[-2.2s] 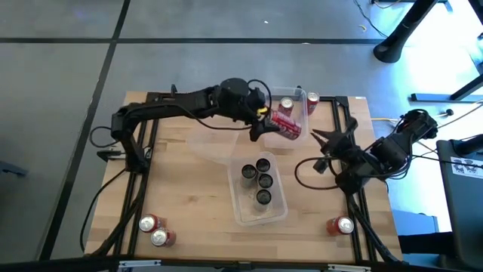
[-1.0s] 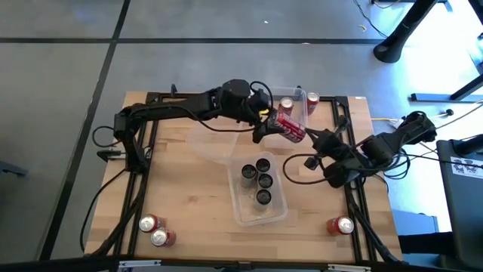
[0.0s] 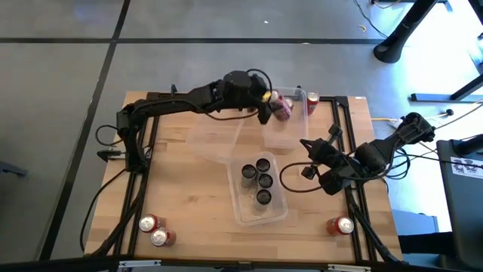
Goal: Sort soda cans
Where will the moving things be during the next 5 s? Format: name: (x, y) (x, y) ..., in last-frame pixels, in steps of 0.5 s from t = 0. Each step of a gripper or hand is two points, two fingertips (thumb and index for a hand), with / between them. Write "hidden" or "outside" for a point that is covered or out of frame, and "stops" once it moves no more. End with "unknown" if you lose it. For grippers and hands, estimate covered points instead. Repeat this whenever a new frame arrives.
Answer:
red soda can: (279, 106) (278, 109) (283, 115) hidden hidden hidden hidden hidden hidden (278, 127) (278, 127)
red soda can: (286, 109) (286, 109) (286, 109) (286, 109) (286, 108) (285, 108) (285, 108) (284, 109) (280, 111) (277, 113) hidden
robot's left gripper: (274, 94)/(282, 106) (274, 99)/(283, 108) (283, 103)/(292, 114) (285, 113)/(293, 124) (285, 116)/(293, 128) (282, 110)/(293, 118) (281, 108)/(291, 117) (283, 113)/(291, 125) (283, 114)/(290, 126) (282, 115)/(290, 129) (284, 109)/(293, 123)
robot's right gripper: (301, 141)/(301, 141) (309, 147)/(309, 147) stops

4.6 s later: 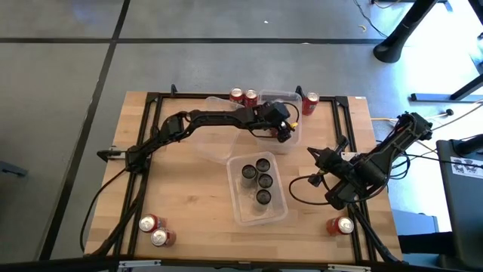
human hand: outside outside outside outside (209, 270)/(201, 259) (214, 269)/(209, 245) (219, 267)/(217, 231) (223, 265)/(221, 227) (224, 265)/(222, 228) (225, 267)/(223, 229) (227, 268)/(224, 231)
robot's left gripper: (282, 115)/(290, 129) (282, 105)/(291, 121) (243, 88)/(253, 105) (225, 77)/(235, 94) (241, 81)/(248, 96) (247, 81)/(250, 96) (249, 83)/(251, 98) (249, 87)/(252, 101) (251, 89)/(253, 103) stops

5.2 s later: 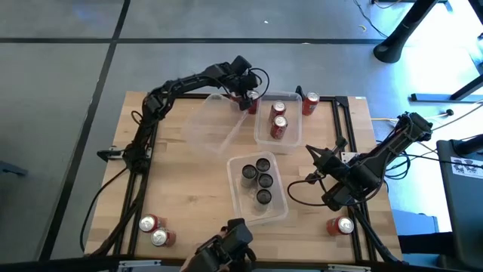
red soda can: (252, 103) (252, 103) (253, 97) (255, 89) (264, 92) (266, 104) (267, 108) (267, 109) stops
clear plastic bin: (214, 126) (208, 130) stops
human hand: (228, 268)/(224, 232) (229, 269)/(225, 235) (226, 269)/(224, 241) (220, 268)/(222, 247) (233, 270)/(233, 258) (240, 270)/(238, 262) (242, 270)/(240, 259) (241, 270)/(241, 254) (239, 270)/(241, 249) outside outside
robot's left gripper: (252, 94)/(255, 106) (252, 95)/(254, 105) (251, 84)/(255, 96) (253, 72)/(257, 85) (265, 79)/(269, 93) (266, 92)/(269, 104) (267, 94)/(270, 107) (266, 98)/(271, 109) (267, 98)/(272, 109) (267, 96)/(272, 110) (266, 93)/(271, 109)

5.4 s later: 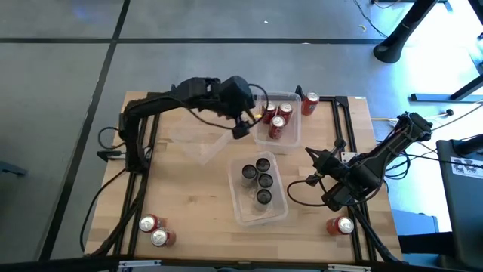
robot's left gripper: (248, 109)/(252, 126) (225, 148)/(227, 167) (208, 184)/(214, 205) (194, 212)/(198, 235) (187, 220)/(184, 244) (170, 231)/(164, 254) (166, 229)/(160, 251) (163, 225)/(159, 246) (163, 230)/(159, 251) (164, 227)/(161, 248) (168, 227)/(165, 247)

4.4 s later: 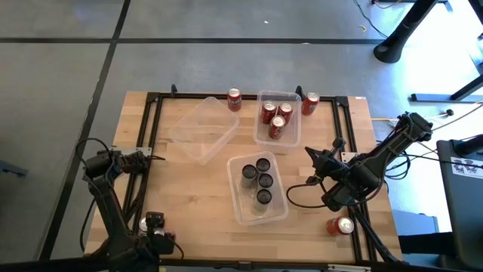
red soda can: (163, 237) (163, 238) (164, 239) hidden hidden hidden hidden (255, 114) (265, 103) (265, 110) (265, 116)
robot's left gripper: (163, 227)/(160, 248) (167, 227)/(164, 248) (170, 226)/(169, 247) (170, 227)/(175, 246) (173, 226)/(179, 242) (182, 200)/(190, 215) (216, 152)/(223, 168) (248, 102)/(255, 119) (261, 84)/(268, 102) (263, 95)/(267, 111) (263, 105)/(267, 119)

